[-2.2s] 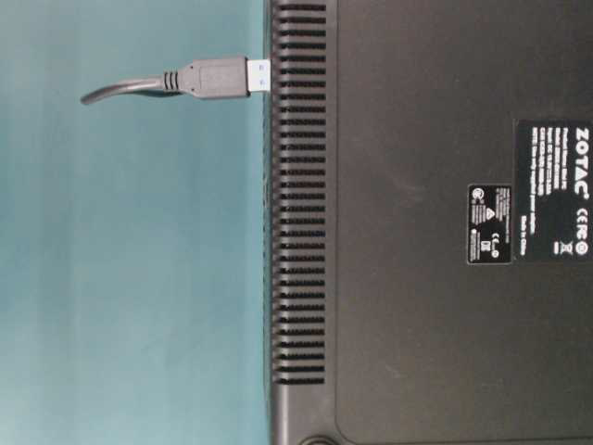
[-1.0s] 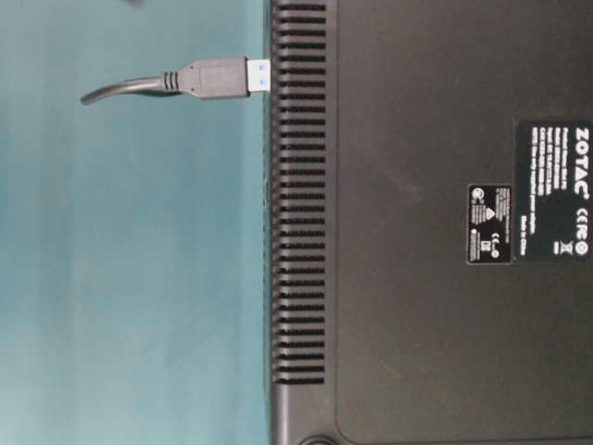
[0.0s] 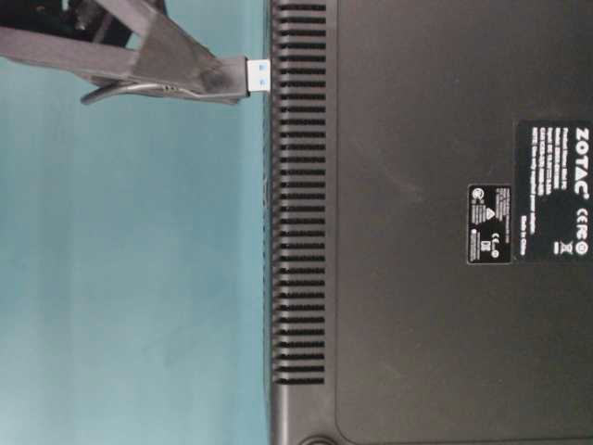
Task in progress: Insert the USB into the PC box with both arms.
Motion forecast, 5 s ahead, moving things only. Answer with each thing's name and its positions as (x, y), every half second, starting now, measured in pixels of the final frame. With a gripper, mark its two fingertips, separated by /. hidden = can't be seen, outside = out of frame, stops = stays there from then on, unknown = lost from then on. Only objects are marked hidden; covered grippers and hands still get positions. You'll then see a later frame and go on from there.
black USB plug with cable: (219, 78) (219, 78) (213, 79) (206, 96) (207, 135) (209, 173) (210, 195) (213, 197) (216, 201) (220, 200) (224, 192)
black robot gripper: (221, 77)/(236, 98) (218, 82)/(229, 99) (212, 88)/(216, 97) (209, 105)/(209, 109) (210, 143)/(209, 145) (211, 181)/(209, 180) (214, 202)/(212, 200) (222, 203)/(218, 201) (228, 207)/(224, 204) (234, 207)/(229, 204) (241, 200)/(236, 198)

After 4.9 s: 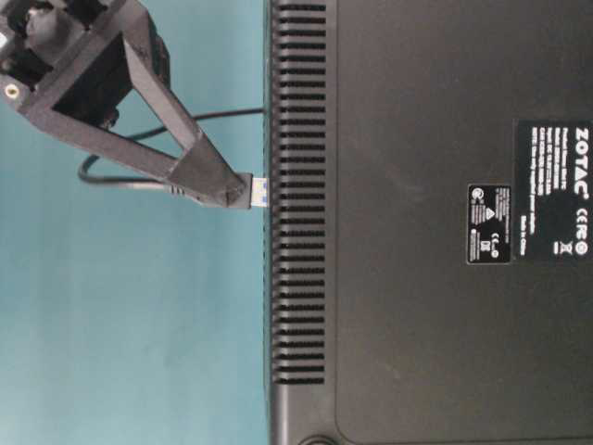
black USB plug with cable: (223, 189) (227, 201) (226, 196) (226, 196) (226, 198) (226, 199) (227, 199) (227, 195) stops
black robot gripper: (238, 197)/(233, 196) (249, 207)/(243, 204) (257, 191)/(248, 189) (193, 211)/(201, 199) (140, 221)/(147, 215) (164, 219)/(170, 209) (165, 216)/(171, 208) (163, 211)/(171, 202) (178, 212)/(185, 201) (210, 205)/(216, 199) (227, 207)/(228, 199)

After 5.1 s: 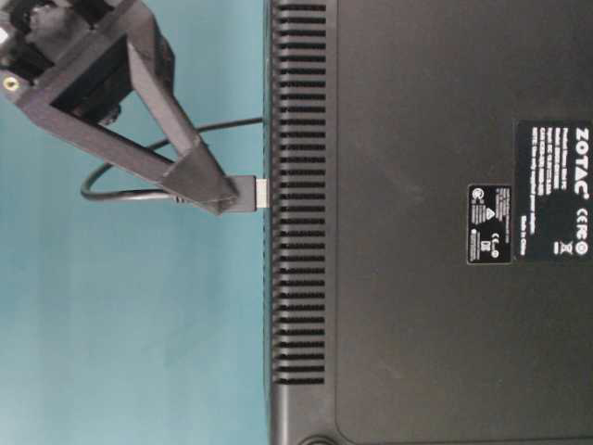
black robot gripper: (230, 207)/(230, 199) (237, 200)/(234, 197) (184, 210)/(195, 203) (171, 207)/(178, 198) (175, 209)/(183, 201) (180, 212)/(187, 203) (182, 213)/(189, 204) (184, 214)/(191, 205) (185, 215)/(193, 206) (187, 212)/(195, 203) (189, 209)/(196, 201)

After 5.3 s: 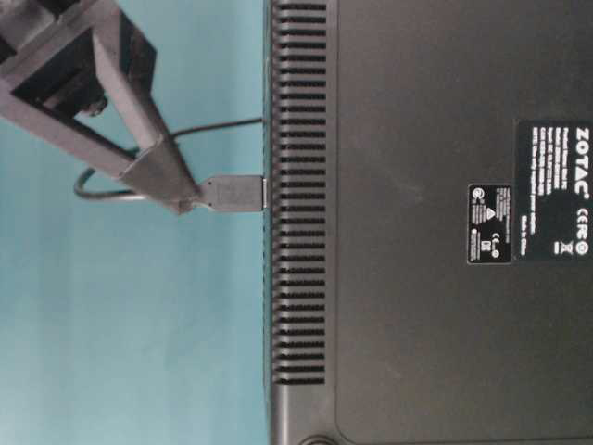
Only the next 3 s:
black robot gripper: (190, 208)/(197, 199) (172, 153)/(180, 144) (154, 97)/(162, 88) (132, 27)/(141, 18) (124, 0)/(129, 0) outside outside

